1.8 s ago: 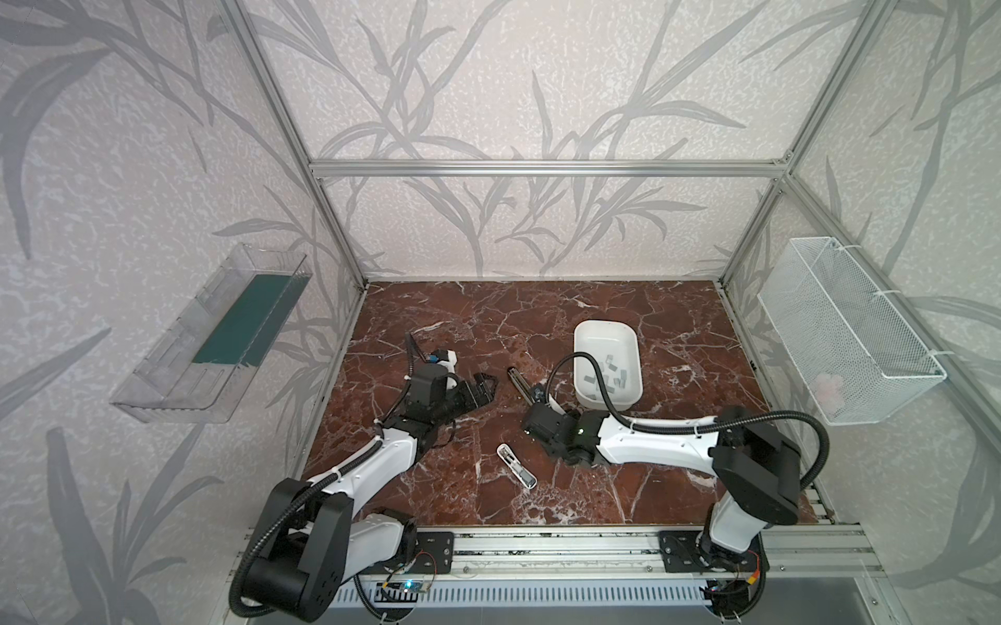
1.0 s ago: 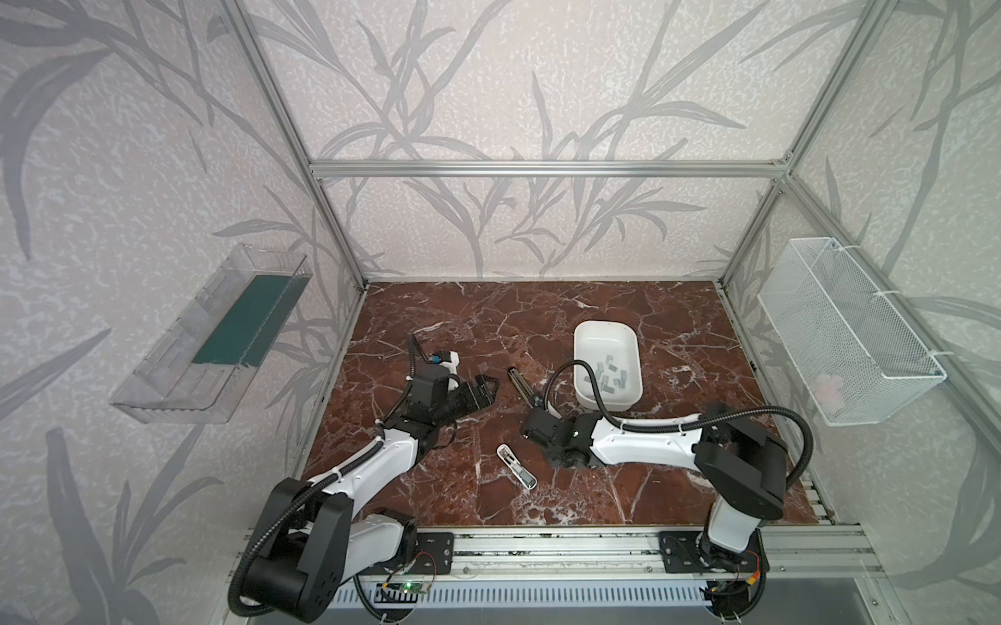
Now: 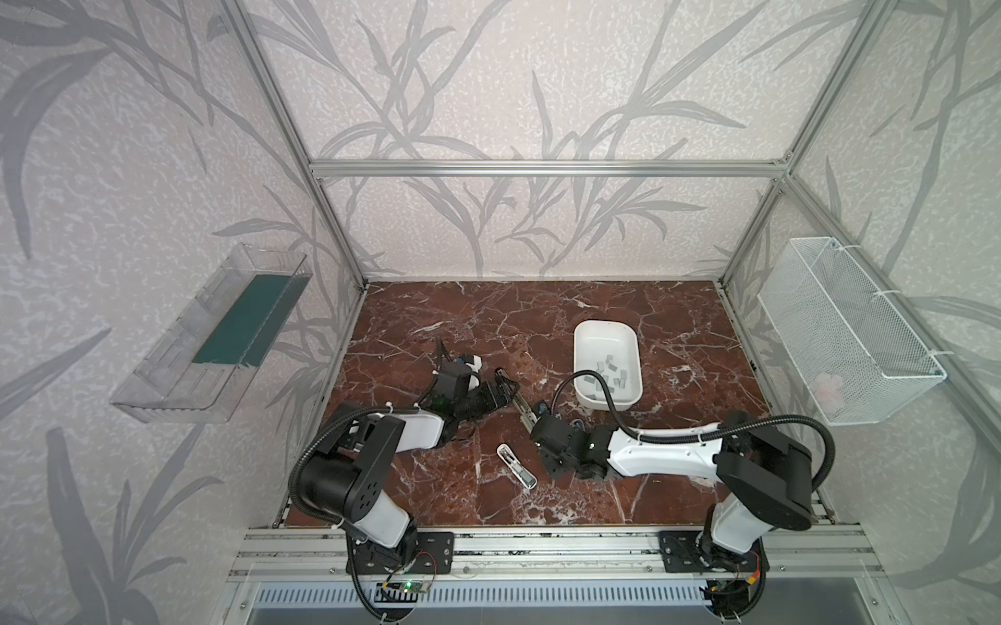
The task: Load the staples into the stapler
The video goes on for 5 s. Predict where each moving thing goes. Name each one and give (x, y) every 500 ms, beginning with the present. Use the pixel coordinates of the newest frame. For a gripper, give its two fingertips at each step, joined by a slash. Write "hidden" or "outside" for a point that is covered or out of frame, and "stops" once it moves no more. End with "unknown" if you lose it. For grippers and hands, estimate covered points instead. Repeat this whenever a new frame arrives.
beige and black stapler: (526, 409) (519, 413) (514, 412) (511, 411) (508, 412) (508, 413) (511, 419) (518, 431) (524, 438) (531, 441) (536, 442)
robot's left gripper: (496, 400)/(519, 387) (500, 395)/(522, 380) (486, 378)/(503, 363) (487, 374)/(502, 362) (486, 367)/(500, 360) (502, 353)/(518, 351) (505, 362)/(519, 364) (508, 373)/(522, 379) (511, 378)/(525, 384) (517, 382)/(530, 389) (523, 384)/(536, 390)
robot's right gripper: (547, 451)/(552, 448) (534, 447)/(539, 444) (530, 446)/(535, 442) (529, 446)/(534, 443) (523, 446)/(528, 442) (523, 446)/(528, 443) (524, 447)/(529, 444) (526, 448)/(530, 444) (530, 451)/(535, 446) (537, 454)/(548, 444) (543, 447)/(558, 437)

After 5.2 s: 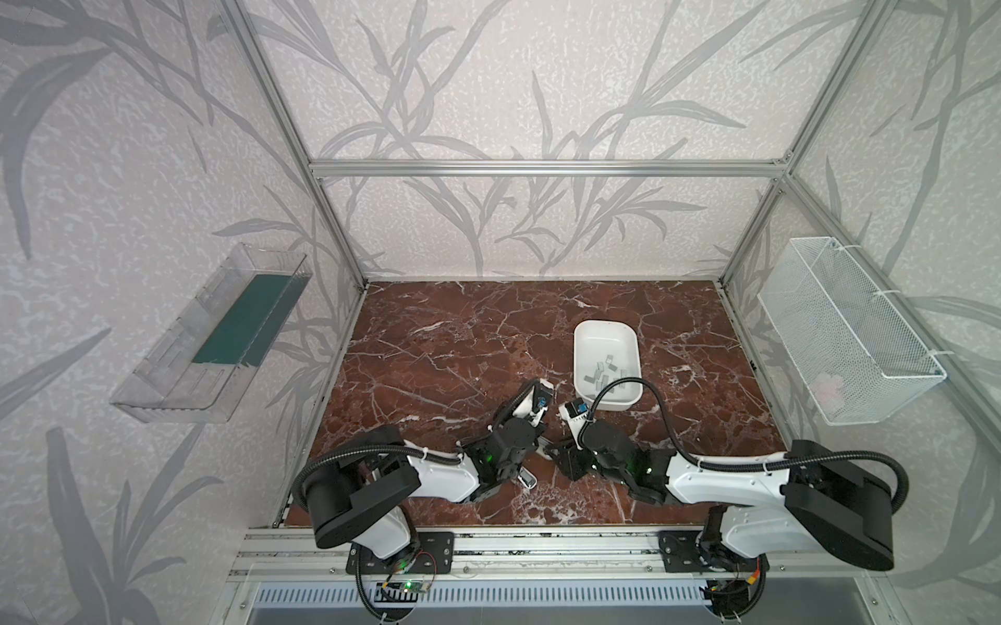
beige and black stapler: (538, 442) (535, 434) (533, 434) (531, 433) (532, 436) (535, 440) (533, 439) (531, 437) (527, 427) (519, 403) (515, 390)
robot's left gripper: (527, 386)/(539, 393) (536, 394)/(547, 401) (541, 404)/(557, 417) (547, 400)/(571, 424) (531, 379)/(564, 401) (506, 401)/(537, 415) (505, 405)/(537, 418) (508, 404)/(540, 414) (475, 385)/(516, 390) (442, 433)/(482, 426) (464, 438)/(501, 431)
robot's right gripper: (547, 448)/(559, 441) (557, 461)/(569, 454) (557, 461)/(569, 455) (563, 460)/(575, 455) (558, 454)/(569, 447) (543, 435)/(554, 429) (543, 441)/(552, 435) (539, 444)/(550, 438) (532, 452)/(548, 441) (516, 404)/(527, 398) (521, 411)/(544, 395)

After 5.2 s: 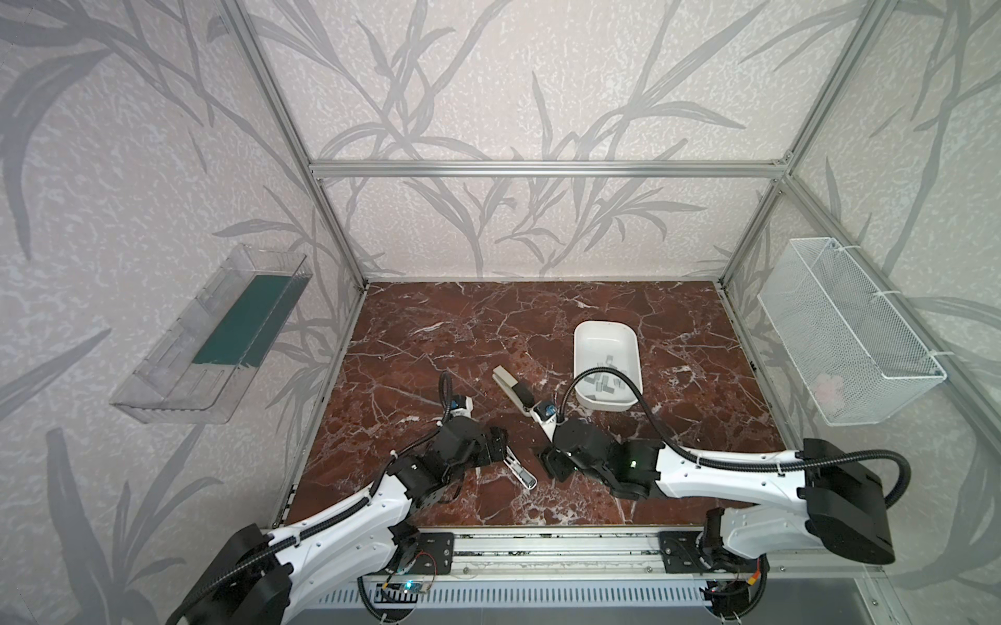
robot's left gripper: (471, 439)/(506, 433) (484, 442)/(514, 437) (492, 442)/(517, 439) (497, 441)/(518, 440) (513, 443)/(530, 446) (518, 439)/(533, 442) (517, 442)/(532, 445) (519, 458)/(534, 464) (511, 454)/(528, 462) (500, 438)/(521, 441) (498, 440)/(519, 439)
robot's right gripper: (530, 450)/(550, 430) (531, 495)/(543, 477) (524, 484)/(532, 474) (521, 482)/(528, 473) (522, 479)/(530, 470) (523, 478)/(531, 469) (522, 480)/(533, 468) (526, 475)/(538, 462) (532, 478)/(547, 463) (549, 487)/(563, 469) (543, 487)/(552, 472)

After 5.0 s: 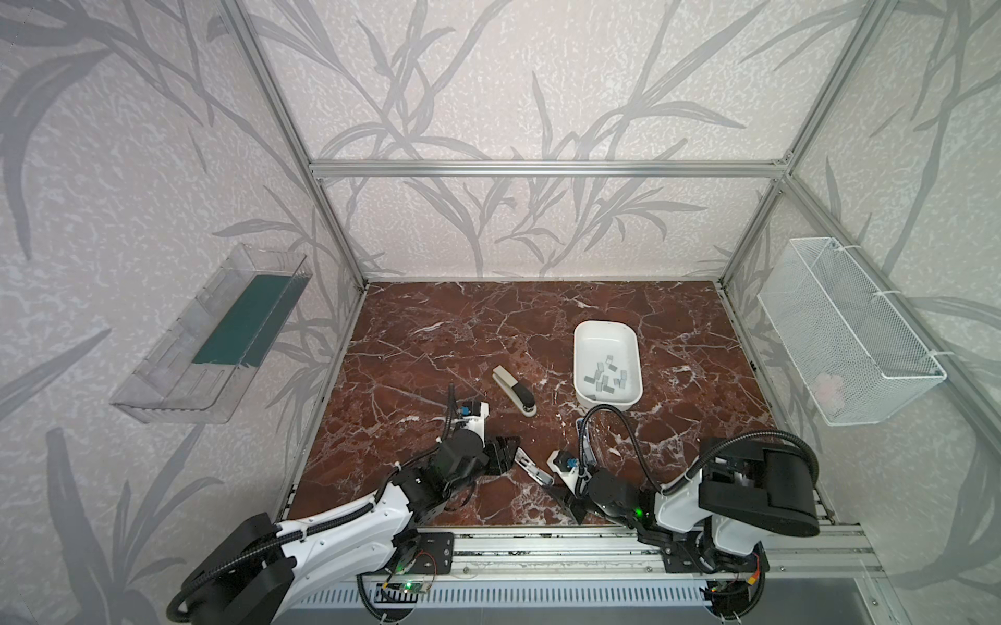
robot's left gripper: (498, 440)/(519, 439) (499, 450)/(520, 448) (500, 450)/(520, 448) (506, 451)/(526, 450) (537, 448)/(551, 452) (544, 454)/(555, 458) (546, 456)/(555, 460) (547, 443)/(554, 445) (535, 442)/(545, 444) (515, 429)/(534, 432) (460, 401)/(482, 396)
robot's right gripper: (543, 487)/(552, 472) (538, 488)/(547, 474) (540, 489)/(547, 477) (539, 486)/(546, 476) (537, 484)/(543, 474) (536, 483)/(543, 473) (536, 483)/(543, 473) (541, 478)/(548, 468) (540, 480)/(551, 465) (535, 475)/(545, 462) (492, 454)/(501, 446)

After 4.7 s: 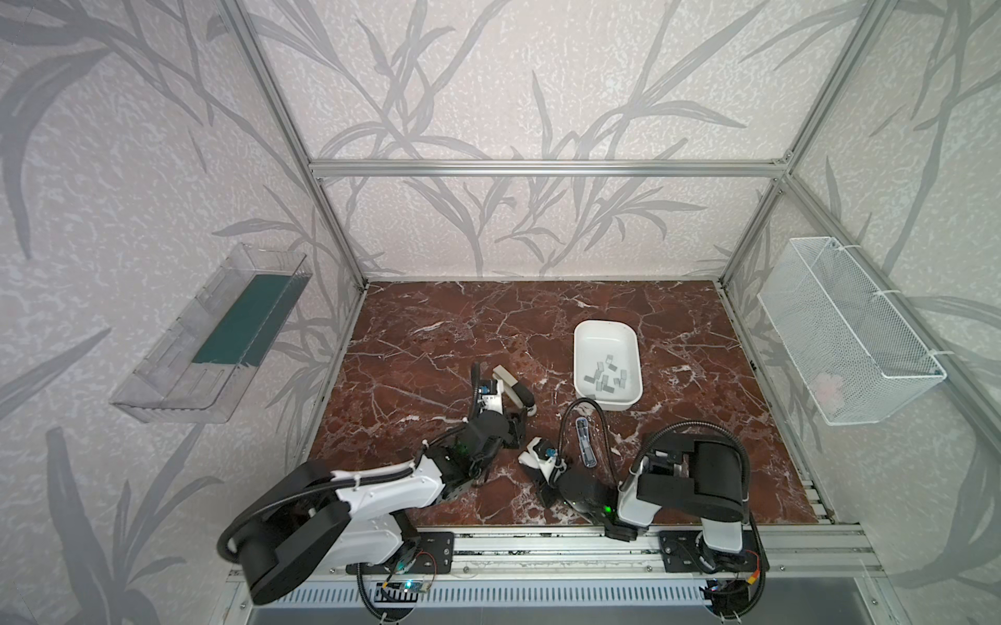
small white stapler: (530, 459) (517, 456) (505, 453) (494, 450) (494, 450) (494, 450) (494, 450) (494, 450) (494, 450) (494, 450) hidden
robot's left gripper: (504, 410)/(525, 410) (449, 404)/(473, 397) (465, 407)/(487, 402) (467, 405)/(489, 400) (466, 406)/(489, 401) (465, 405)/(488, 401) (467, 405)/(489, 402) (475, 414)/(497, 411) (480, 414)/(501, 411) (477, 410)/(499, 408) (513, 426)/(534, 436)
robot's right gripper: (521, 468)/(529, 459) (480, 454)/(495, 439) (543, 451)/(565, 437) (573, 462)/(598, 451) (575, 454)/(593, 450) (573, 460)/(590, 456) (569, 462)/(581, 458) (520, 483)/(527, 475) (514, 482)/(525, 468) (542, 456)/(568, 438) (602, 429)/(629, 427)

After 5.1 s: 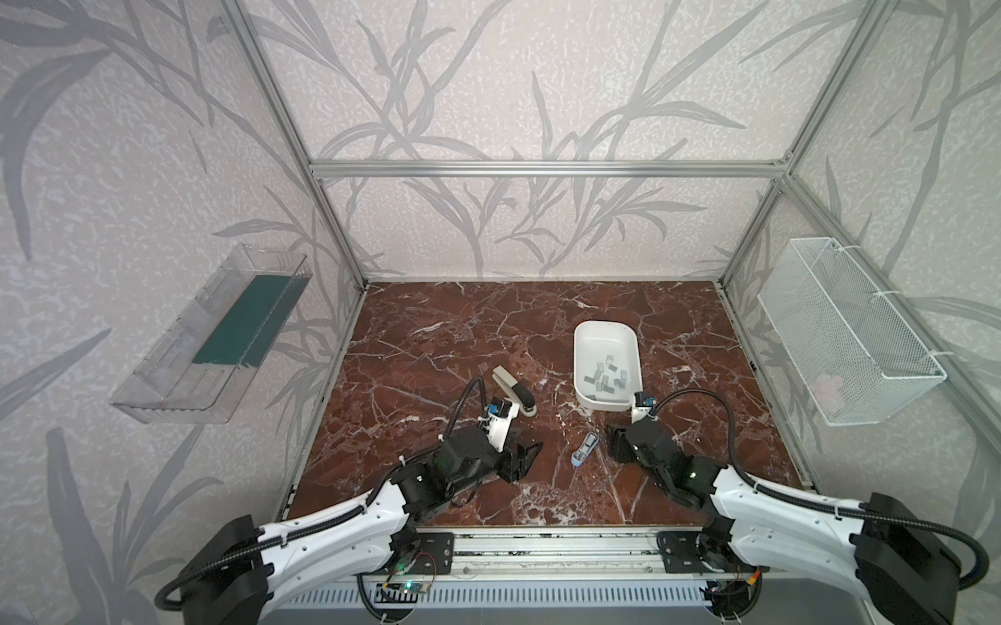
robot's left gripper: (520, 429)/(541, 442) (549, 448)/(568, 469) (559, 454)/(582, 479) (565, 449)/(585, 469) (570, 448)/(587, 465) (572, 444)/(580, 452) (583, 440)/(591, 447) (583, 434)/(597, 448) (589, 436)/(603, 451) (593, 437)/(606, 451) (586, 436)/(598, 452)
robot's right gripper: (605, 426)/(630, 426) (591, 430)/(613, 429) (582, 430)/(596, 430) (585, 433)/(592, 434) (586, 435)/(591, 436) (583, 441)/(587, 442) (585, 444)/(589, 444) (587, 444)/(591, 445) (590, 446)/(591, 446) (593, 445)/(594, 445) (589, 449)/(600, 450)

